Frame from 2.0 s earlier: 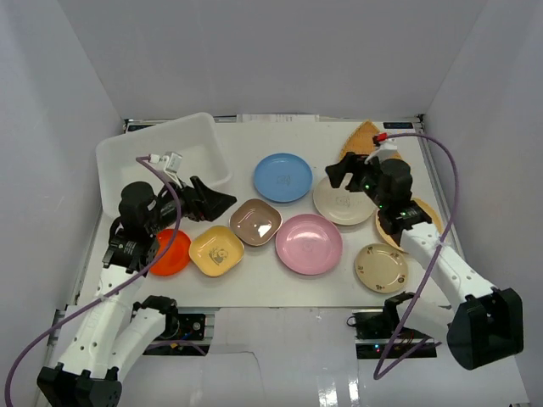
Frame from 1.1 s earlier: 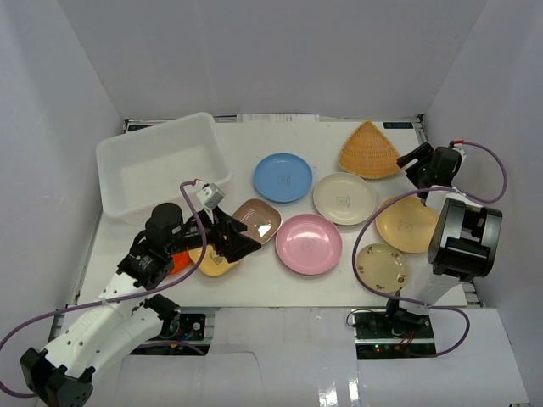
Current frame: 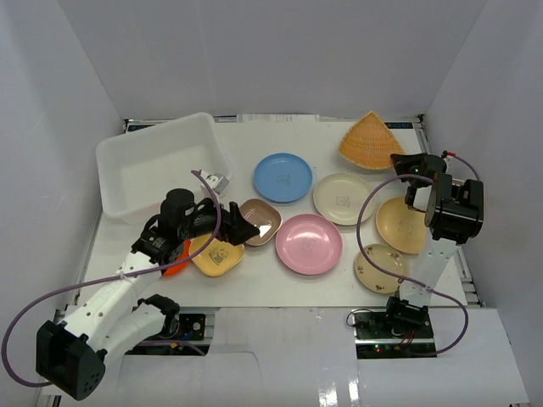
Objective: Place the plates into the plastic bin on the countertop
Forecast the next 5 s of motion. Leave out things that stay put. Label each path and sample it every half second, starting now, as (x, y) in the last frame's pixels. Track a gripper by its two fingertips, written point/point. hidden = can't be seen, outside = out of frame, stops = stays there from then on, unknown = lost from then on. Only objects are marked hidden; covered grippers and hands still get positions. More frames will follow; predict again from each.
woven fan-shaped plate: (371, 143) (323, 161) (287, 178) (274, 194) (218, 154) (183, 159) (175, 166) stops
robot's left gripper: (242, 221)/(259, 230) (246, 191)/(264, 195) (245, 199)/(263, 196) (256, 196)/(256, 196) (190, 155)/(191, 154) (162, 172)/(162, 171) (159, 184)/(166, 174) (151, 175)/(165, 155) (172, 162)/(190, 147) (242, 177)/(262, 177) (292, 192)/(307, 200)
robot's right gripper: (394, 154)/(394, 155) (359, 134)/(359, 134) (315, 169)/(316, 169) (299, 184)/(300, 184) (303, 190)/(313, 189) (305, 210)/(319, 208) (307, 214)/(322, 213) (317, 212)/(330, 212) (325, 203)/(336, 203) (311, 204)/(322, 201) (342, 202)/(347, 202)

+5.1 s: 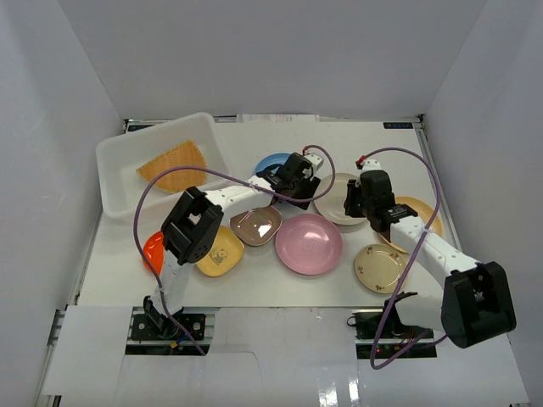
blue round plate: (283, 177) (277, 176) (253, 157) (155, 113) (165, 162) (173, 169) (176, 170) hidden hidden hidden (177, 170)
cream round plate: (344, 198) (344, 198) (344, 198) (344, 198) (344, 197) (342, 189) (301, 146) (204, 151) (176, 163) (176, 167) (176, 168)
robot's left gripper: (293, 195)/(307, 203) (298, 194)/(299, 194) (298, 162)/(298, 162) (177, 110)/(177, 110) (192, 156)/(192, 156) (181, 153)/(207, 149) (164, 110)/(193, 105) (160, 133)/(185, 143) (171, 136)/(196, 143) (210, 163)/(228, 167) (266, 249)/(287, 251)
robot's right gripper: (345, 204)/(349, 204) (339, 212)/(347, 212) (326, 209)/(343, 209) (310, 202)/(326, 198) (306, 202)/(320, 198) (314, 193)/(314, 193) (271, 152)/(271, 152) (175, 161)/(175, 161) (153, 186)/(163, 166) (235, 154)/(246, 145) (364, 216)/(381, 219)

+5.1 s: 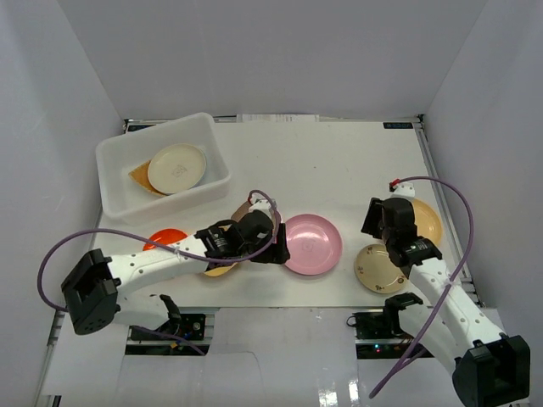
pink round plate: (309, 244) (309, 244) (306, 247) (309, 229) (252, 169) (175, 149) (175, 167) stops
yellow round plate: (409, 225) (409, 225) (414, 228) (412, 199) (386, 183) (320, 174) (235, 136) (179, 150) (172, 167) stops
robot's left gripper: (266, 252)/(288, 255) (263, 254)/(285, 253) (274, 251)/(278, 251) (279, 244)/(280, 244) (199, 137)/(200, 137) (150, 172)/(150, 171) (133, 157)/(152, 136) (107, 110)/(134, 96) (152, 151)/(172, 140) (226, 226)/(241, 223) (250, 241)/(267, 244)
robot's right gripper: (366, 219)/(384, 222) (370, 231)/(385, 234) (380, 226)/(381, 227) (383, 200)/(383, 200) (355, 185)/(355, 185) (304, 189)/(304, 189) (211, 157)/(211, 157) (165, 178)/(165, 178) (191, 175)/(200, 160) (288, 216)/(297, 212) (302, 232)/(309, 230)

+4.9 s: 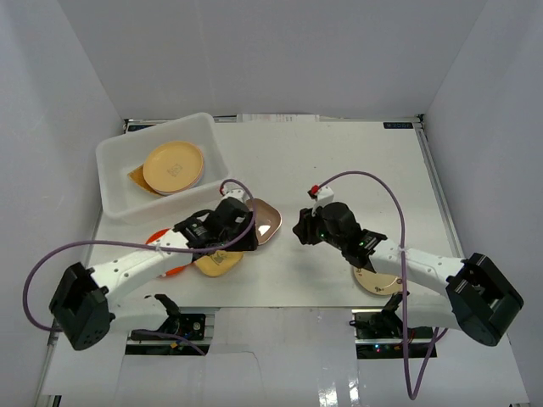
brown square plate: (255, 222) (255, 222) (257, 220) hidden (217, 244) (212, 250) (211, 252) (207, 250) (206, 249) (208, 163) (174, 167)
yellow square plate: (216, 251) (216, 251) (216, 251) (216, 251) (216, 251) (212, 252) (211, 253) (207, 250) (206, 249) (208, 164) (174, 168)
robot's left gripper: (239, 243)/(257, 243) (265, 232)/(280, 238) (278, 226)/(278, 226) (270, 194)/(270, 194) (236, 246)/(236, 246) (230, 252)/(238, 256) (224, 256)/(242, 265) (225, 253)/(236, 257) (232, 255)/(232, 255) (232, 142)/(232, 142) (194, 159)/(194, 159)
robot's right gripper: (293, 228)/(302, 225) (316, 235)/(322, 233) (318, 235)/(324, 234) (318, 236)/(325, 234) (317, 237)/(323, 235) (318, 237)/(325, 235) (319, 235)/(326, 233) (320, 235)/(327, 233) (321, 233)/(328, 231) (319, 233)/(326, 231) (315, 238)/(322, 235)

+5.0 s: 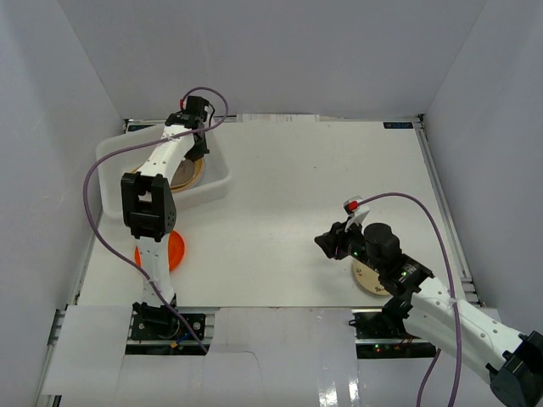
small orange plate: (160, 252) (160, 252) (160, 252) (160, 252) (160, 248) (164, 232) (169, 197) (173, 164) stops
robot's left gripper: (194, 159)/(194, 159) (180, 149)/(206, 145) (200, 150)/(227, 150) (199, 190)/(222, 198) (196, 203)/(217, 213) (187, 192)/(209, 206) (191, 195)/(214, 206) (192, 192)/(215, 199) (250, 232)/(269, 230) (325, 264)/(344, 267) (355, 258)/(360, 259)
robot's right gripper: (315, 238)/(322, 235) (294, 258)/(305, 251) (228, 257)/(240, 251) (183, 251)/(193, 251) (183, 247)/(183, 247) (189, 221)/(189, 221) (183, 150)/(183, 150) (191, 157)/(204, 157) (305, 147)/(314, 147) (364, 176)/(374, 176) (359, 190)/(369, 190)

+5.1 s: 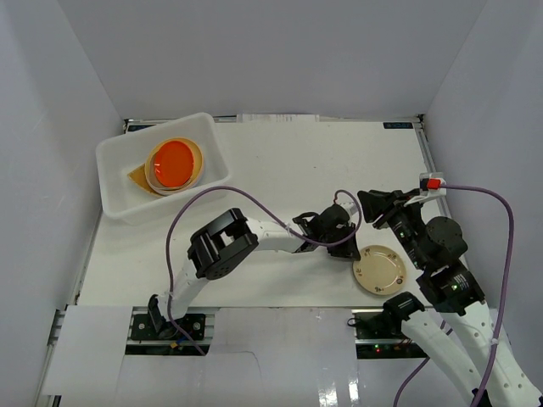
beige floral plate: (379, 270) (338, 244) (199, 134) (185, 163) (190, 168) (199, 170) (199, 173) (199, 172) (202, 164) (171, 143) (171, 159)
robot's left gripper: (357, 258)/(359, 259) (316, 232)/(316, 232) (171, 148)/(171, 148) (168, 178)/(169, 175) (161, 173)/(174, 155) (160, 158)/(176, 146) (180, 179)/(199, 170) (183, 176)/(192, 172) (188, 172)/(188, 172) (156, 156)/(156, 156) (154, 176)/(161, 168)
robot's right gripper: (359, 191)/(369, 190) (360, 193)/(369, 192) (342, 200)/(350, 199) (332, 210)/(340, 208) (329, 208)/(337, 207) (324, 210)/(332, 208) (316, 211)/(323, 209) stops

